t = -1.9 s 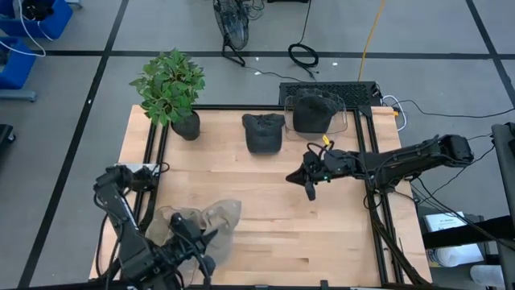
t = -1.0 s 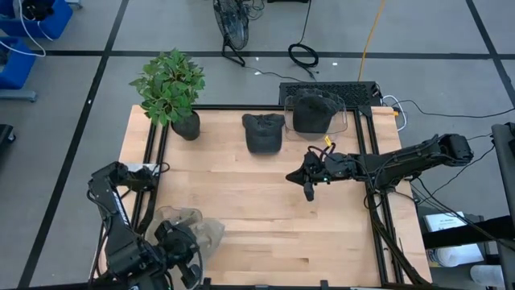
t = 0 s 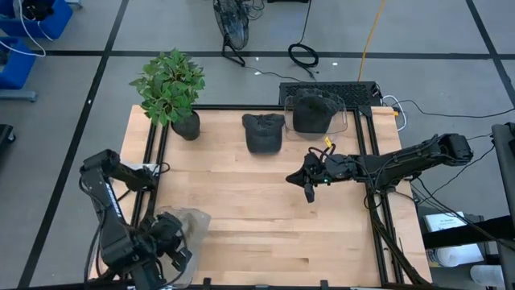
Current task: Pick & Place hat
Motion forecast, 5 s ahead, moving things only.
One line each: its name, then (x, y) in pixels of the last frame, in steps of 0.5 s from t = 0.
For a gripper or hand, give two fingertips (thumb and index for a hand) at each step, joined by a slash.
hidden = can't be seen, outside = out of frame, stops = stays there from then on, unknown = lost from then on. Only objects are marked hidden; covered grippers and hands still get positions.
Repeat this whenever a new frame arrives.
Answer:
robot's left gripper: (182, 236)/(183, 236) (176, 238)/(176, 238) (181, 236)/(181, 236) (182, 244)/(182, 244) (186, 249)/(186, 249) (185, 252)/(191, 257) (176, 243)/(189, 253) (171, 228)/(183, 240) (198, 189)/(211, 202) (228, 157)/(243, 165) (267, 172)/(268, 173)

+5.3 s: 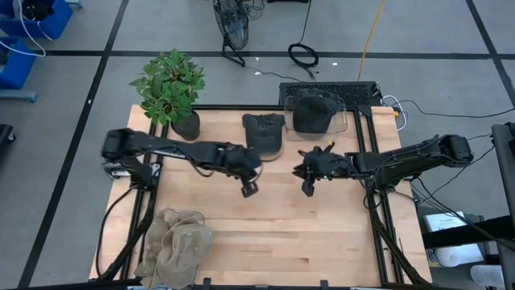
human hand: outside outside (273, 288)/(282, 274) (271, 288)/(279, 275) (269, 288)/(277, 279) (268, 288)/(275, 284) outside outside outside outside outside
robot's left gripper: (258, 174)/(258, 175) (231, 164)/(231, 164) (224, 161)/(224, 162) (223, 162)/(223, 162) (223, 162)/(223, 162) (223, 160)/(224, 161) (223, 156)/(223, 156) (228, 150)/(228, 150) (254, 147)/(254, 149) (257, 123)/(264, 130) (241, 113)/(258, 117)
robot's right gripper: (292, 172)/(293, 170) (259, 142)/(265, 130) (256, 125)/(260, 113) (259, 132)/(262, 121) (261, 140)/(263, 132) (260, 132)/(260, 132) (256, 119)/(256, 119) (274, 141)/(274, 141) (301, 152)/(301, 152) (304, 159)/(304, 159) (304, 155)/(304, 155)

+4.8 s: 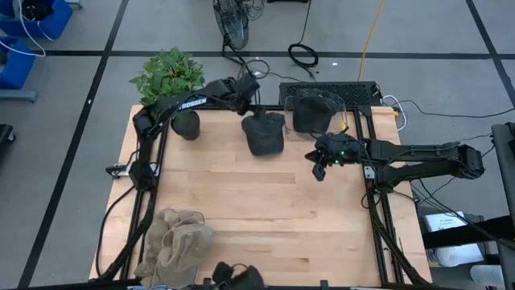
dark gray baseball cap: (264, 134) (264, 134) (265, 137) (268, 144) (271, 143) (268, 131) (268, 132) (266, 133) (286, 120) (305, 108) (312, 106)
robot's left gripper: (245, 111)/(260, 117) (243, 117)/(260, 121) (243, 129)/(259, 132) (251, 142)/(252, 143) (257, 126)/(258, 126) (252, 114)/(254, 115) (259, 115)/(260, 116) (260, 116)/(261, 117) (267, 121)/(269, 123) (270, 117)/(277, 126) (247, 99)/(259, 113)
robot's right gripper: (304, 157)/(304, 157) (304, 155)/(304, 155) (304, 155)/(304, 155) (304, 155)/(304, 155) (302, 153)/(302, 152) (294, 141)/(298, 129) (285, 131)/(290, 112) (277, 144)/(278, 128) (284, 134)/(284, 133) (307, 115)/(307, 115) (315, 106)/(315, 106)

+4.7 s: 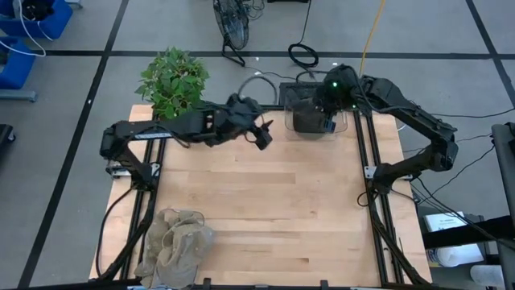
robot's left gripper: (263, 107)/(274, 121) (241, 102)/(253, 115) (240, 103)/(250, 115) (240, 103)/(251, 114) (245, 125)/(246, 126) (253, 162)/(253, 162) (240, 165)/(240, 165) (213, 169)/(213, 169) (206, 168)/(206, 168) (202, 166)/(202, 166) (202, 170)/(202, 170)
robot's right gripper: (316, 106)/(316, 106) (314, 107)/(314, 107) (319, 117)/(320, 116) (324, 110)/(330, 105) (326, 120)/(331, 113) (311, 164)/(311, 164) (304, 170)/(304, 170) (305, 149)/(305, 149) (306, 145)/(306, 145) (307, 144)/(307, 144) (313, 145)/(313, 145)

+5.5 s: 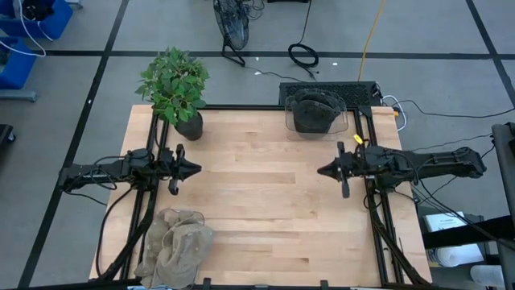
robot's right gripper: (316, 170)/(316, 170) (322, 181)/(322, 181) (324, 175)/(324, 175) (321, 175)/(321, 175) (324, 171)/(324, 171) stops

